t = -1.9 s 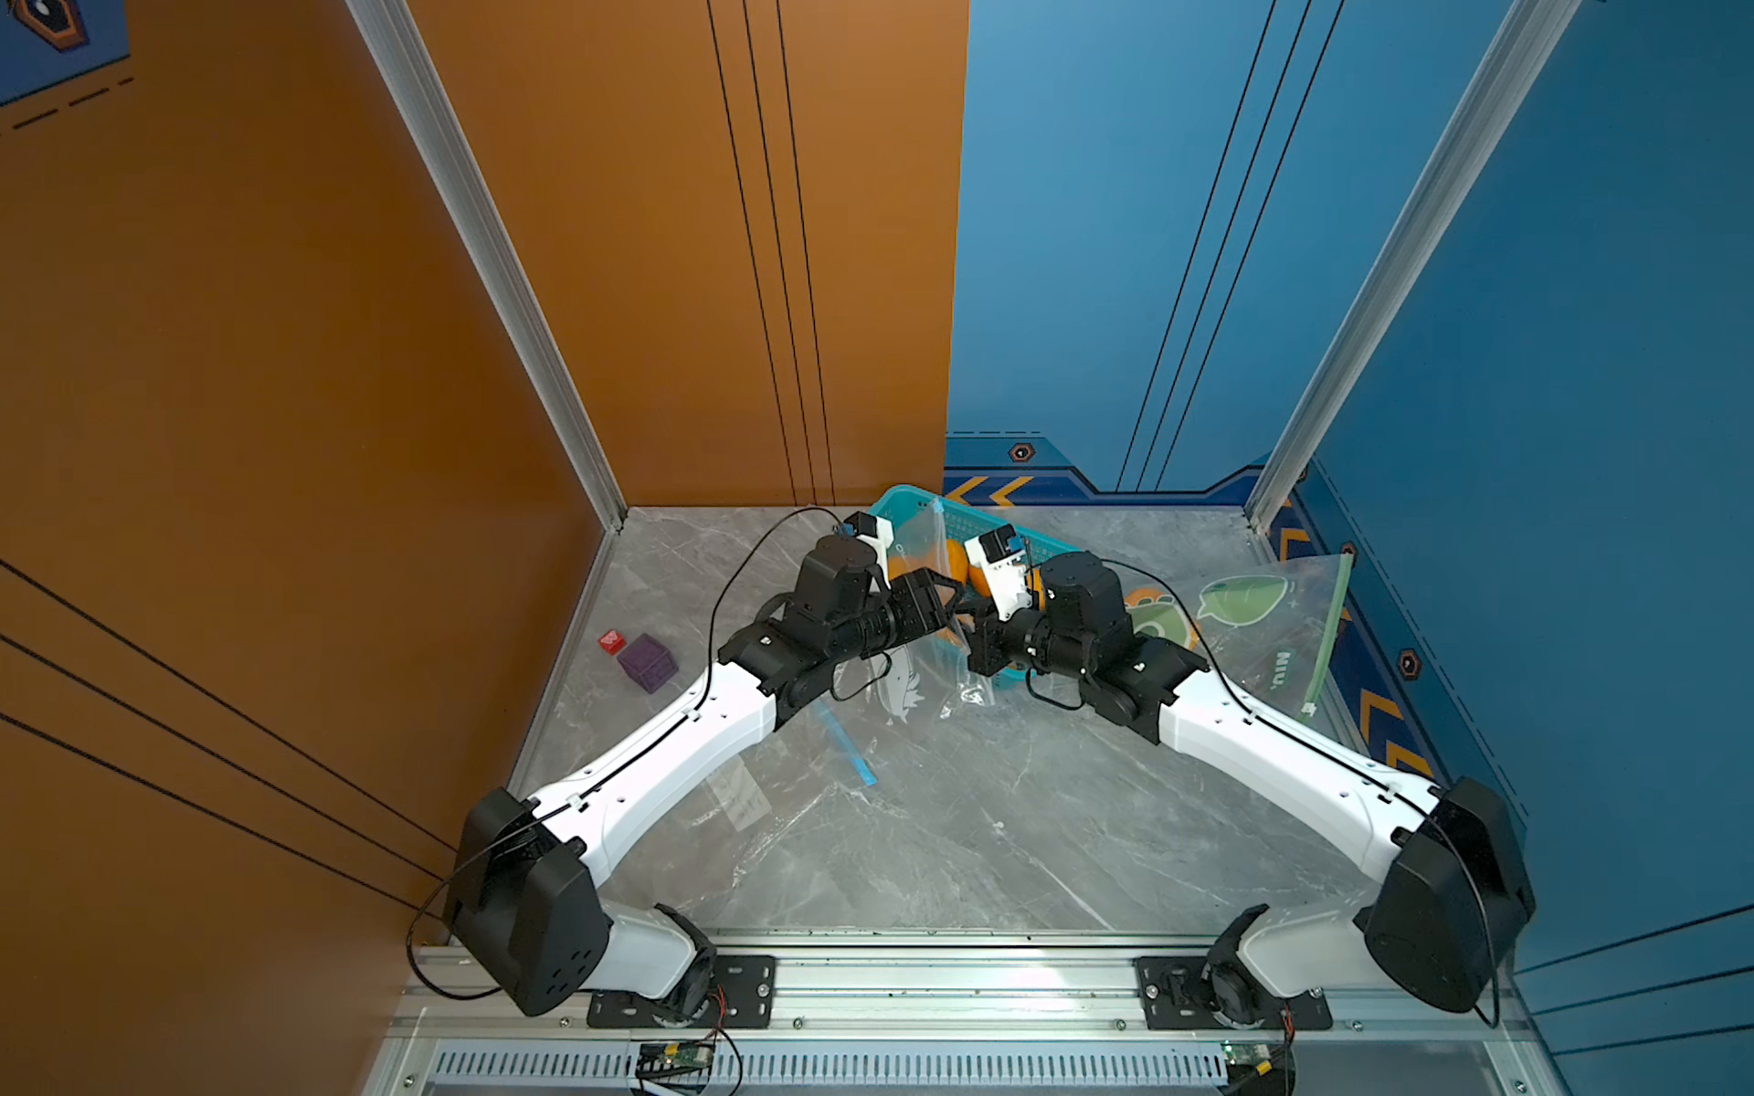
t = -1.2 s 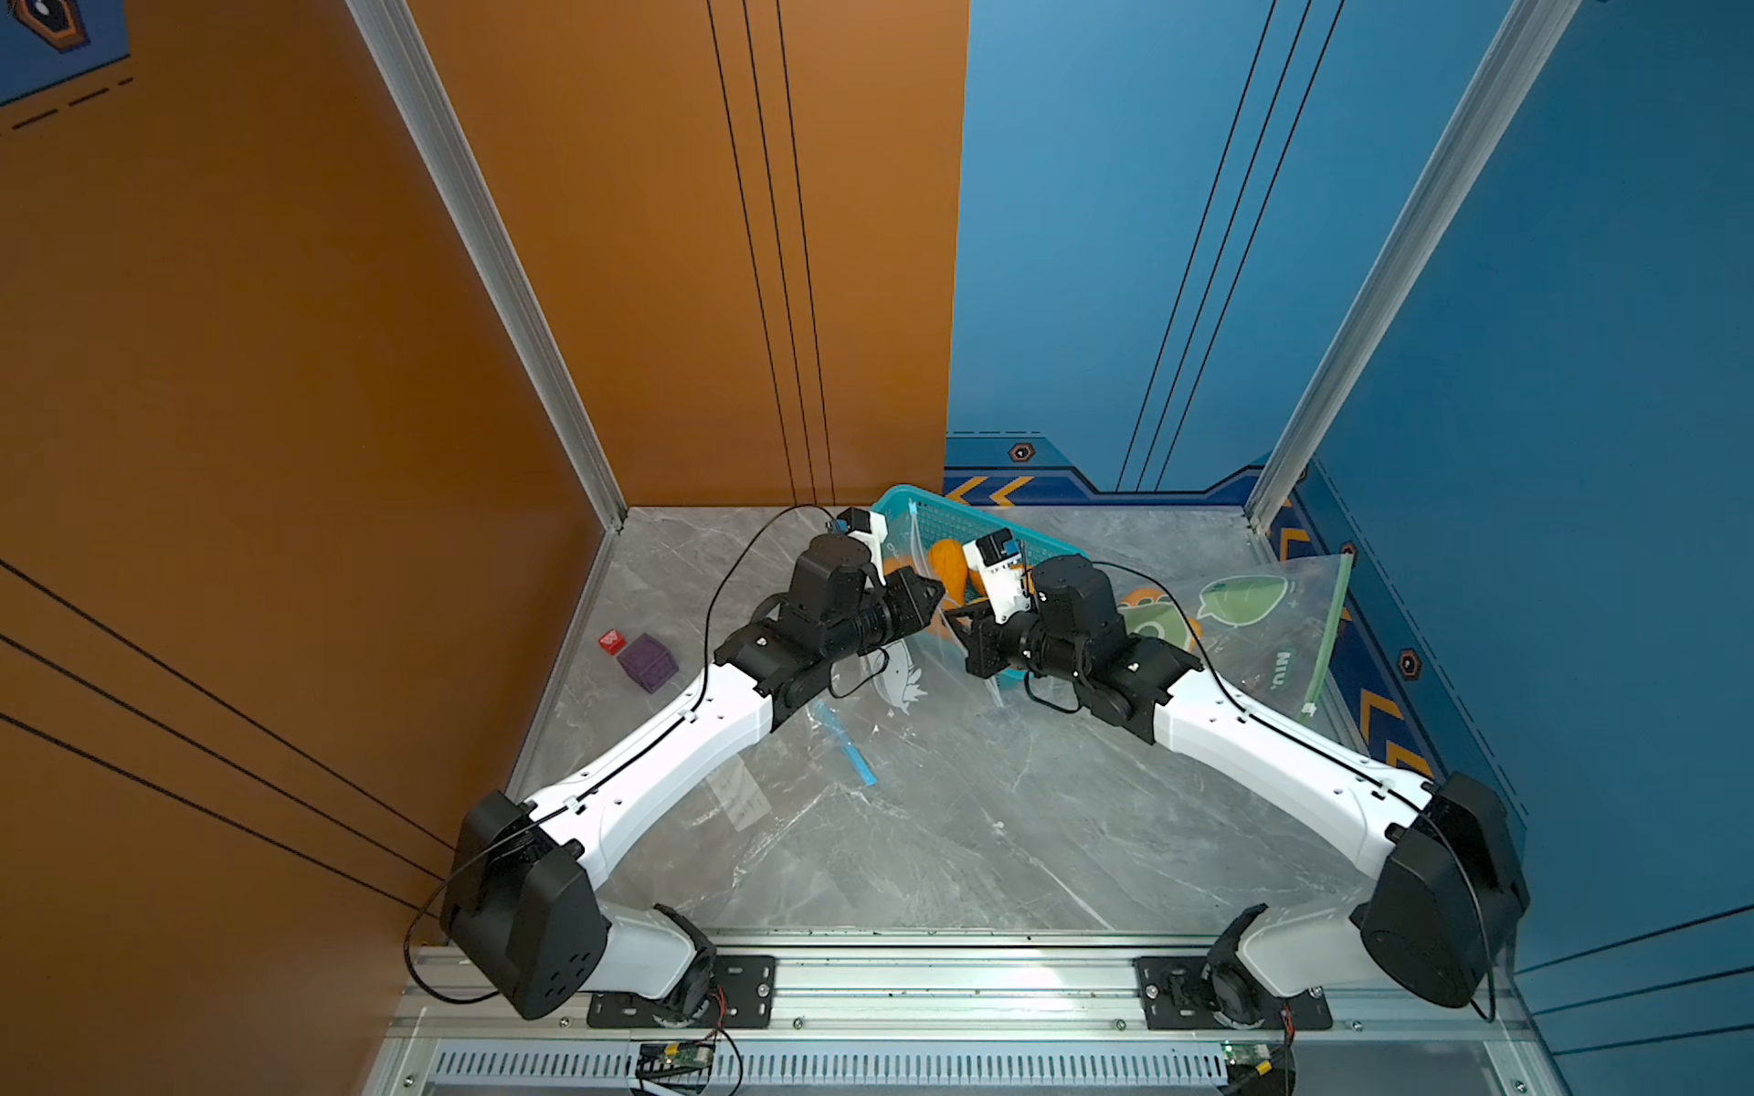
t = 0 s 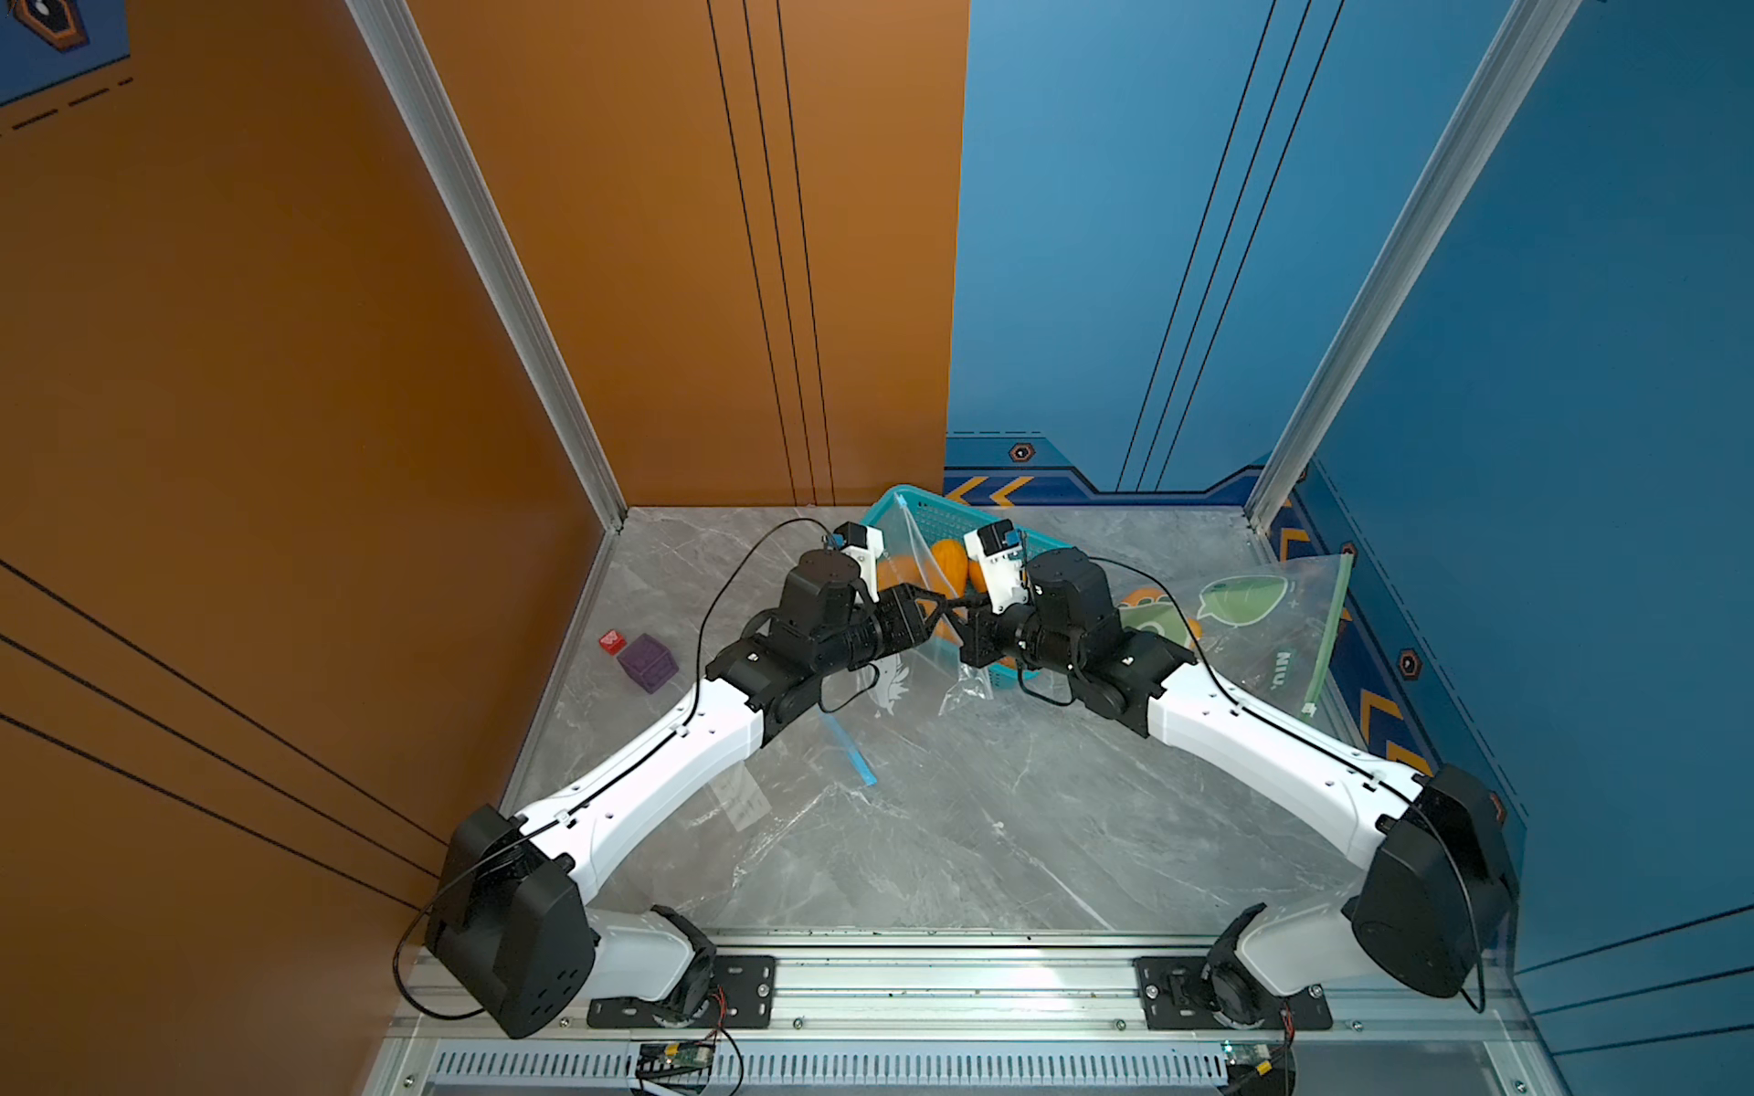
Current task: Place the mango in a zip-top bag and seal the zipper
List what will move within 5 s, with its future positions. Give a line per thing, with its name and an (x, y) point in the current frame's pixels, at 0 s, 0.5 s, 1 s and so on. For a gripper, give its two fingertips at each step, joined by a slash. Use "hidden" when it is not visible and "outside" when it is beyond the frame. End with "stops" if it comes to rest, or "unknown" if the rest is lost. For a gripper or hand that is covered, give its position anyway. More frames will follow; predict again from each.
clear zip-top bag: (915, 619) (910, 618) (904, 624) (893, 638) (869, 639) (857, 638) (855, 638) (855, 638) (857, 643) (862, 649) (871, 652)
long orange mango: (943, 622) (943, 622) (943, 622) (943, 622) (943, 622) (943, 622) (943, 622) (943, 622) (953, 586) (950, 576) (926, 623)
robot's left gripper: (925, 608)/(945, 601) (928, 601)/(934, 598) (916, 603)/(916, 603) (875, 607)/(876, 607) (857, 615)/(858, 615) (857, 611)/(857, 611) (857, 615)/(857, 614) (857, 615)/(857, 615) (857, 618)/(858, 618) (871, 624)/(871, 624) (890, 622)/(891, 622)
robot's right gripper: (939, 608)/(941, 608) (933, 614)/(934, 614) (926, 589)/(953, 585) (951, 589)/(983, 588) (924, 595)/(964, 589) (959, 556)/(1018, 558) (938, 624)/(985, 620) (934, 637)/(973, 631) (946, 625)/(971, 619) (975, 593)/(1007, 587) (940, 667)/(973, 659)

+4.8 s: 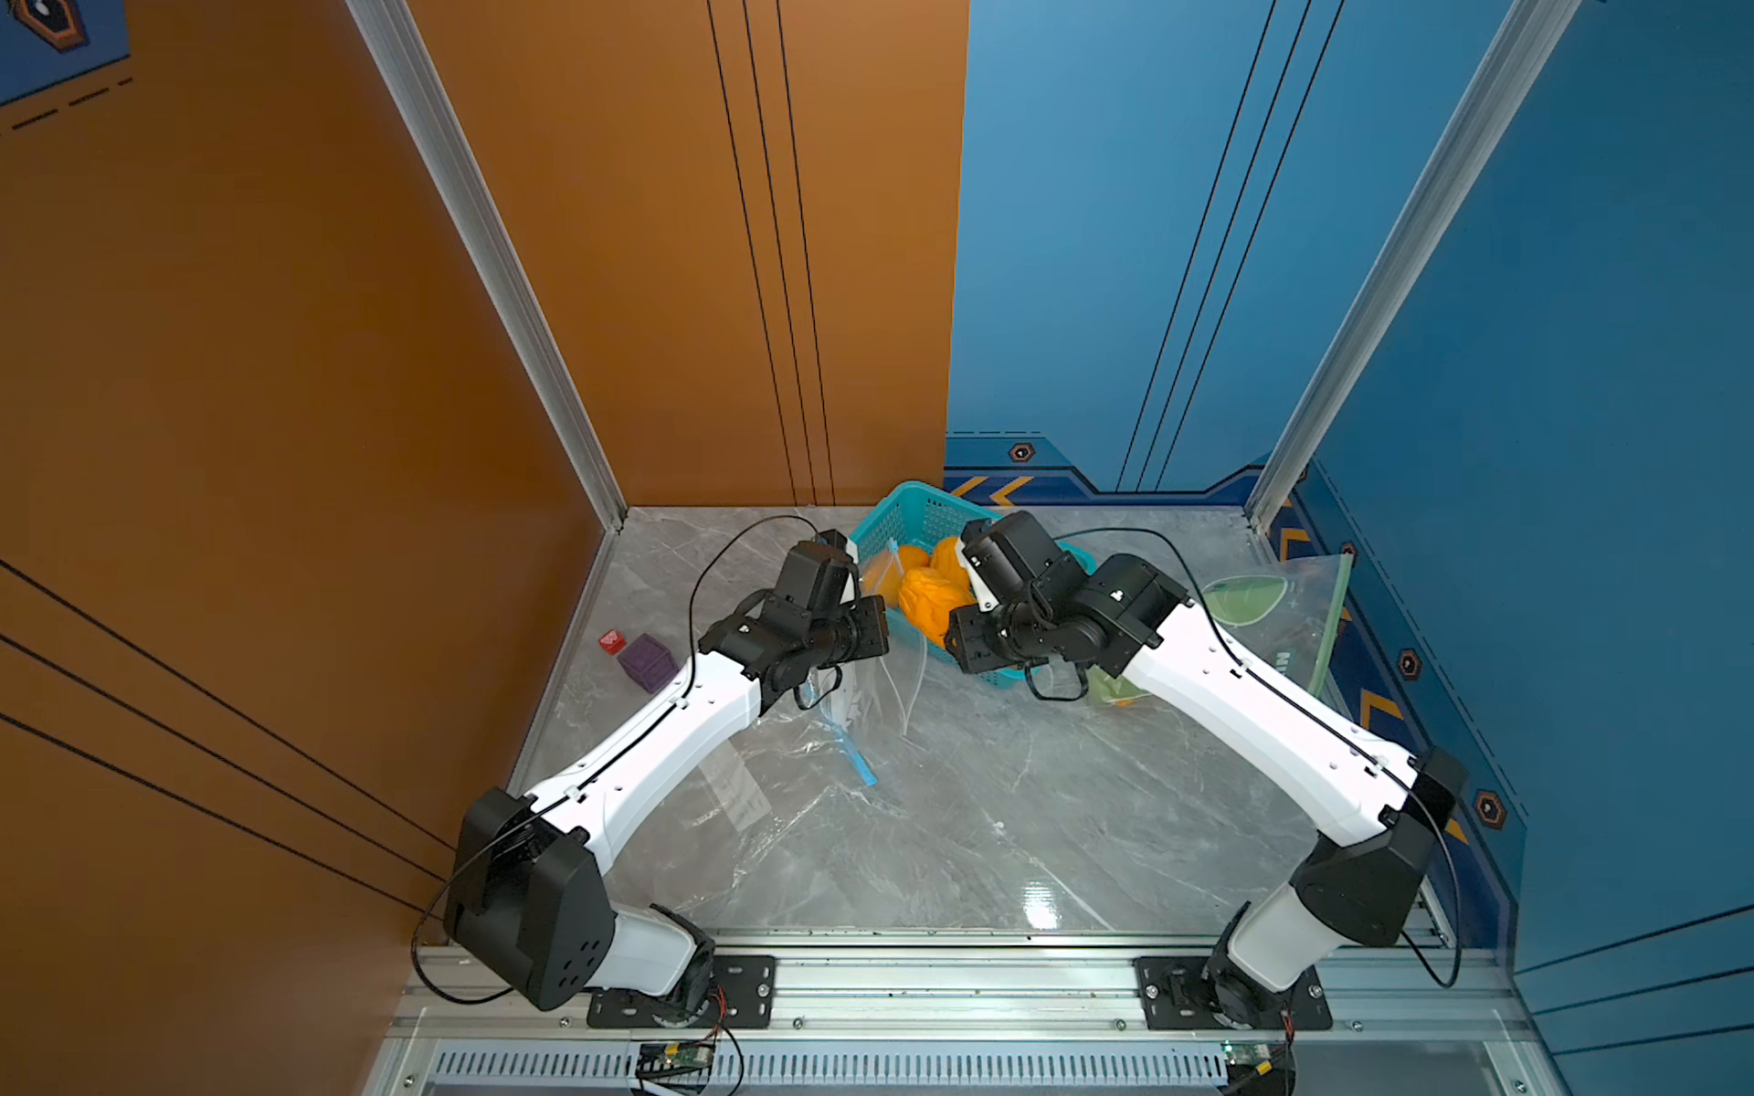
long orange mango: (935, 603) (927, 638) (907, 666) (872, 698) (858, 696) stops
plump orange mango: hidden (1023, 588) hidden hidden (1017, 586) (1017, 586) (1013, 585) (1004, 585) (999, 586) (994, 583) (990, 571)
robot's left gripper: (883, 624)/(884, 624) (901, 627)/(902, 627) (922, 633)/(922, 633) (910, 621)/(910, 621) (896, 624)/(897, 624) stops
robot's right gripper: (951, 643)/(983, 636) (937, 671)/(970, 664) (930, 649)/(963, 644) (919, 651)/(970, 643) (1004, 579)/(1061, 573) (999, 594)/(1046, 579) (1001, 590)/(1048, 571) (987, 602)/(1032, 585) (987, 602)/(1041, 582) (980, 601)/(1033, 581) (989, 596)/(1020, 584)

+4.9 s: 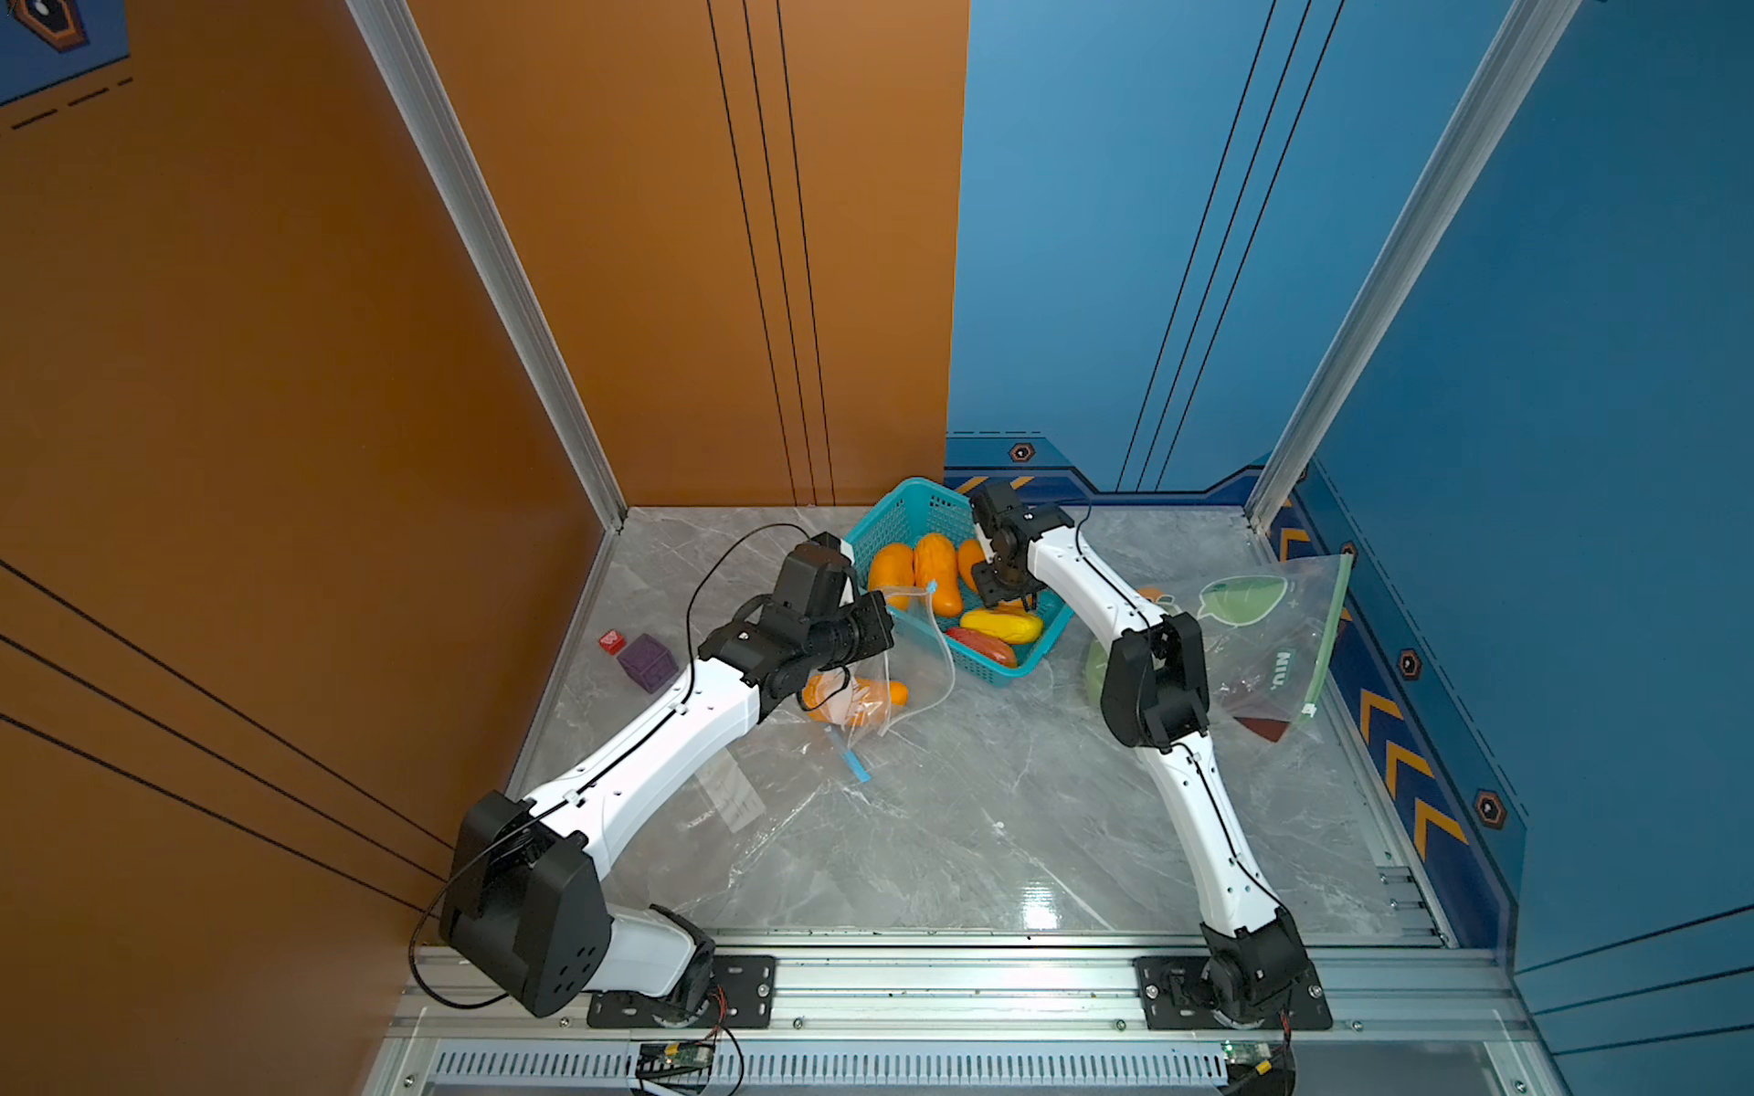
plump orange mango: (989, 578) (993, 552) (997, 581) (949, 663) (926, 678) (917, 677) (909, 677) (901, 675) stops
robot's right gripper: (990, 596)/(1020, 585) (989, 561)/(1028, 548) (996, 586)/(1042, 582) (939, 696)/(984, 696) (896, 694)/(941, 695) (915, 652)/(959, 657) (899, 644)/(957, 652) (937, 616)/(998, 621) (987, 600)/(1040, 585) (993, 637)/(1025, 620) (981, 658)/(1015, 639)

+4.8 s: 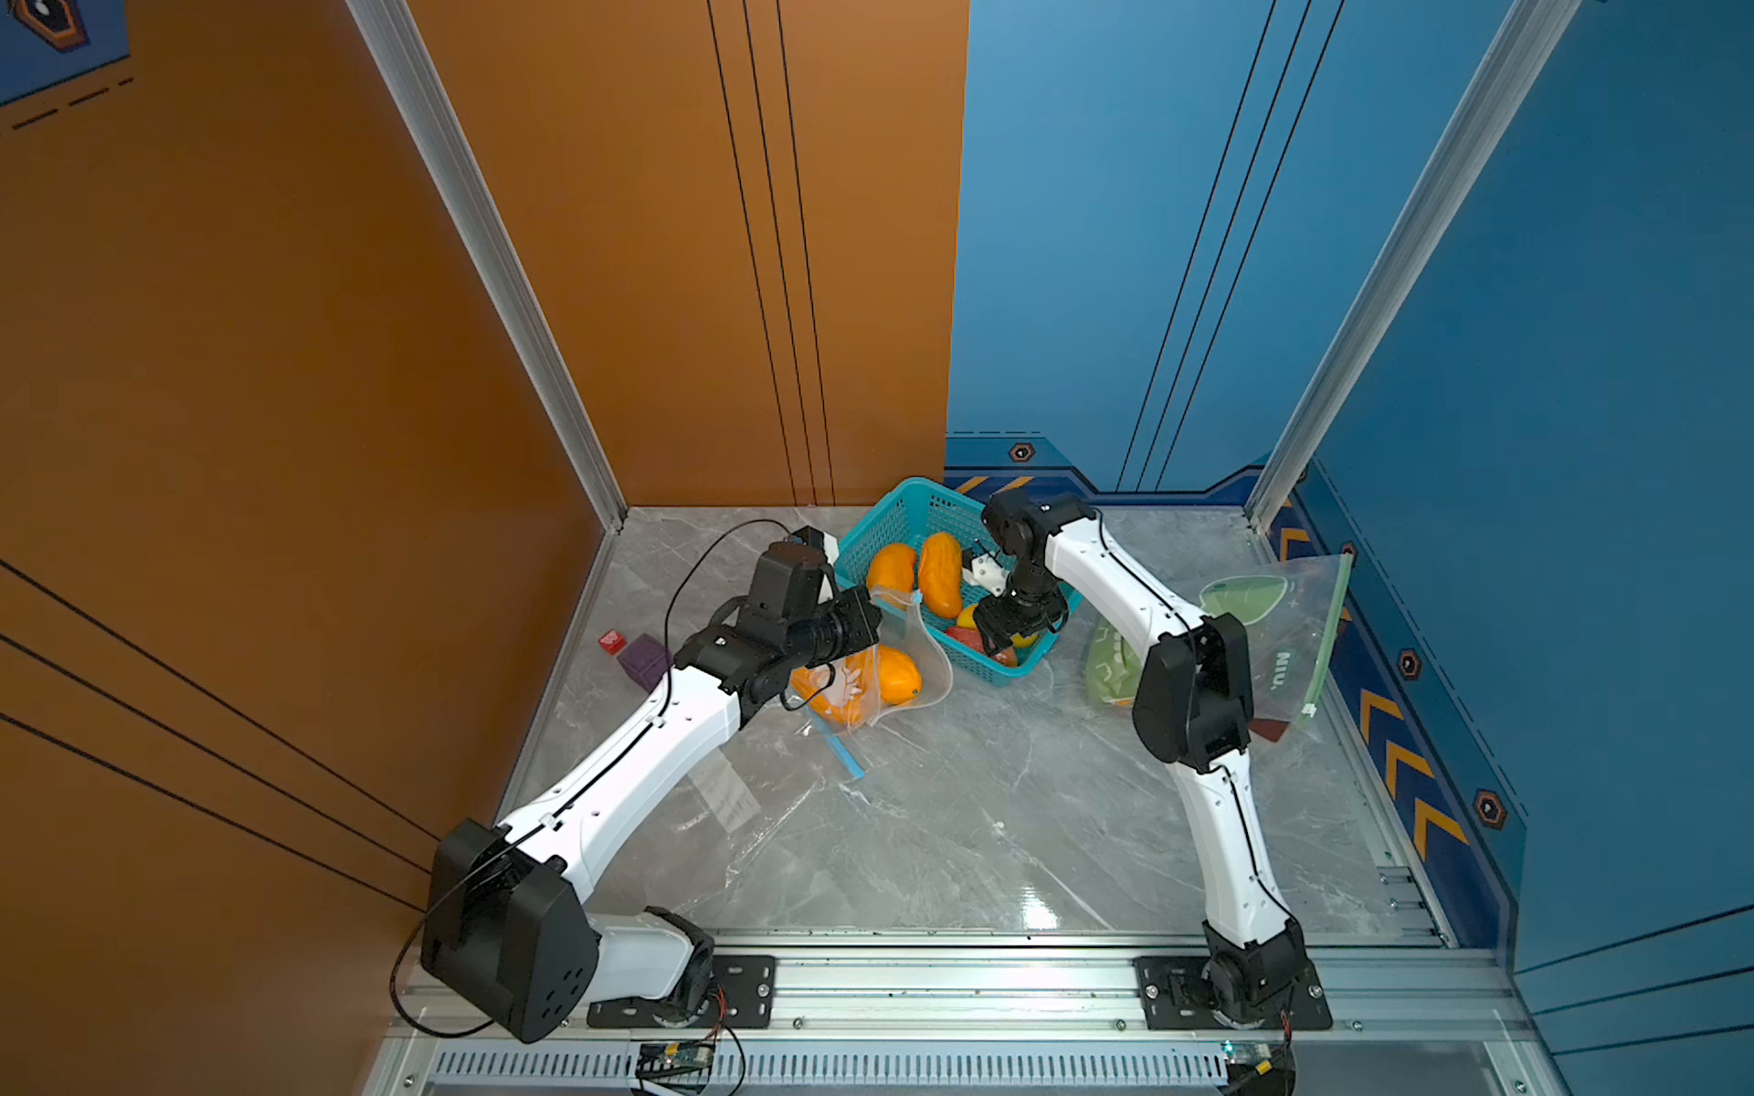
clear zip-top bag: (874, 669) (874, 669) (874, 669) (874, 669) (874, 669) (874, 669) (875, 668) (877, 666) (873, 664) (872, 663) (891, 632)
long orange mango: (830, 693) (830, 693) (830, 693) (831, 694) (833, 696) (833, 696) (833, 697) (831, 698) (830, 699) (830, 699) (868, 694)
red and yellow mango: (981, 644) (975, 636) (972, 623) (986, 591) (992, 598) (935, 640) (908, 657) (912, 662) (913, 659) (911, 656) (903, 627)
robot's right gripper: (989, 652)/(1020, 635) (973, 658)/(1007, 639) (979, 658)/(998, 648) (996, 607)/(1019, 597) (997, 641)/(1025, 634) (931, 683)/(957, 677) (905, 676)/(934, 670) (906, 649)/(957, 642) (960, 664)/(1007, 674) (937, 660)/(964, 670) (940, 604)/(941, 604)

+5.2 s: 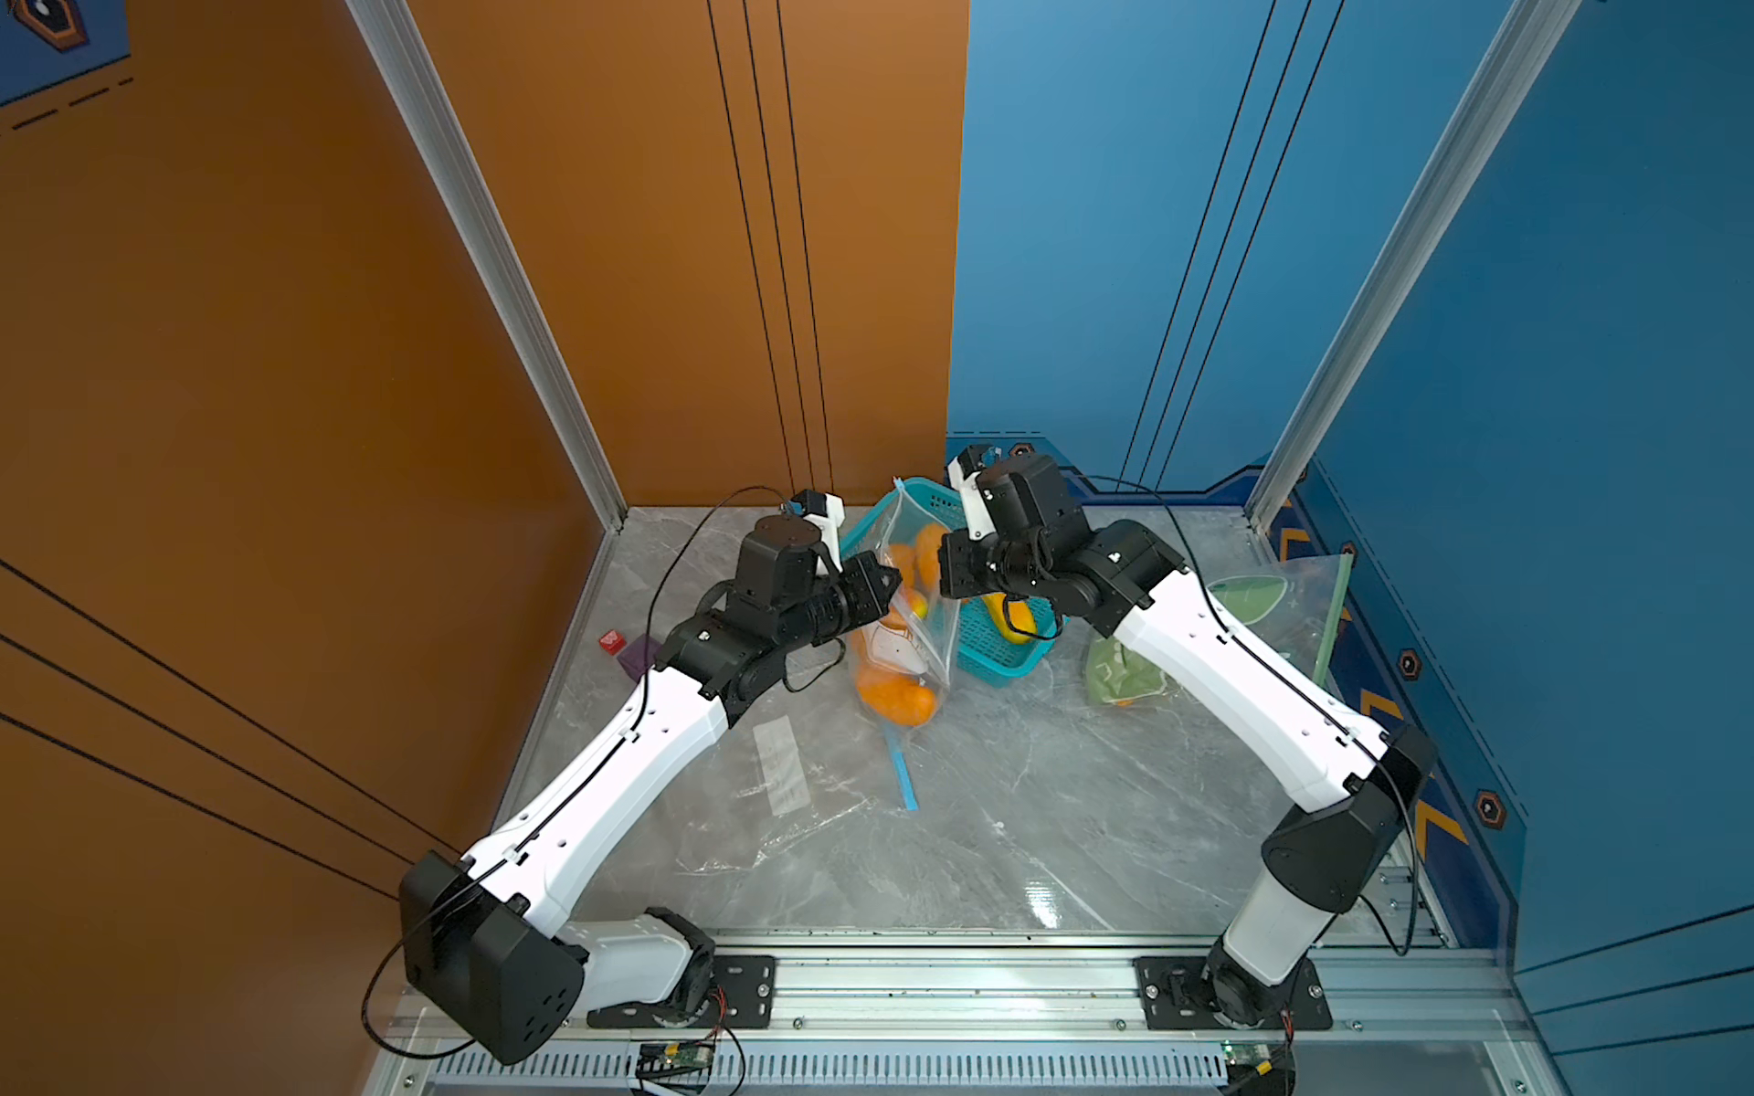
clear zip-top bag: (904, 611) (948, 625) (956, 633) (965, 641) (973, 649) (971, 649) (970, 645) (972, 646) (970, 651) stops
long orange mango: (893, 690) (959, 712) (955, 709) (950, 705) (946, 701) (946, 701) (948, 701) (946, 701) (939, 706) (931, 712) (926, 715)
plump orange mango: (902, 677) (973, 707) (982, 704) (991, 701) (1000, 699) (1000, 699) (1000, 701) (998, 701) (990, 707) (981, 714) (976, 718)
red and yellow mango: (899, 608) (937, 627) (931, 640) (924, 653) (918, 666) (920, 659) (919, 655) (916, 657) (907, 660) (897, 664) (891, 666)
robot's left gripper: (900, 576)/(900, 576) (911, 551)/(941, 537) (821, 552)/(850, 546) (876, 558)/(905, 594) (900, 557)/(920, 598) (919, 585)/(924, 597) (909, 578)/(909, 579) (908, 576)/(908, 577) (899, 572)/(899, 572) (901, 579)/(901, 579) (903, 587)/(903, 587)
robot's right gripper: (941, 556)/(942, 556) (971, 556)/(972, 556) (986, 587)/(987, 586) (988, 572)/(989, 571) (976, 577)/(977, 575) (974, 576)/(975, 575) (996, 600)/(1019, 562) (1053, 665)/(1087, 610) (1076, 606)/(1077, 605) (1045, 590)/(1078, 544) (886, 589)/(905, 541)

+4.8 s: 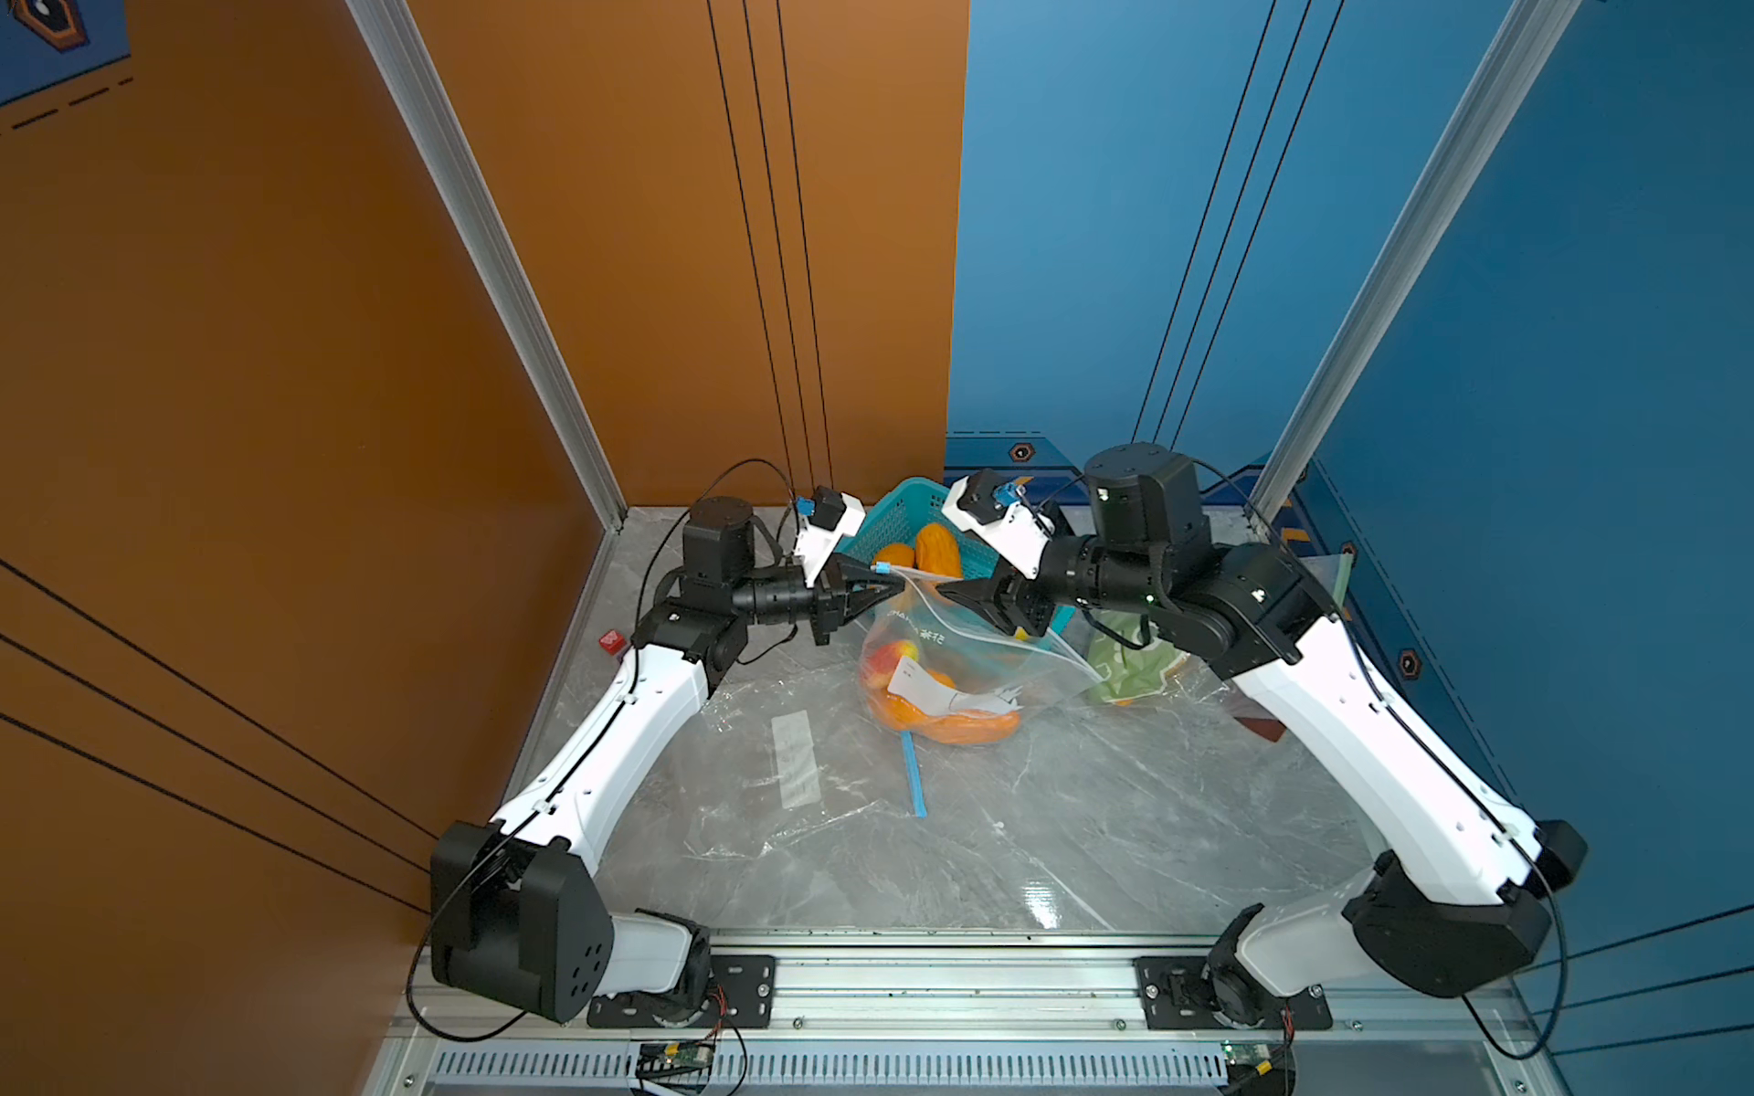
clear zip-top bag: (965, 660) (965, 660) (965, 660) (965, 660) (945, 656) (931, 655) (911, 666) stops
long orange mango: (926, 715) (926, 715) (926, 715) (926, 715) (918, 715) (907, 715) (875, 728) (871, 732) (889, 727) stops
plump orange mango: (976, 718) (976, 718) (976, 718) (976, 718) (971, 711) (964, 710) (933, 717) (929, 722) (946, 725) stops
red and yellow mango: (891, 666) (891, 666) (891, 666) (891, 666) (884, 672) (876, 674) (852, 689) (848, 691) (860, 682) stops
robot's right gripper: (940, 589)/(964, 536) (865, 568)/(880, 532) (877, 577)/(884, 557) (882, 570)/(883, 566) (895, 568)/(897, 564) (898, 568)/(900, 564) (913, 573)/(914, 568) (940, 580)/(957, 531) (901, 596)/(913, 549) (898, 583)/(906, 555) (898, 574)/(899, 568)

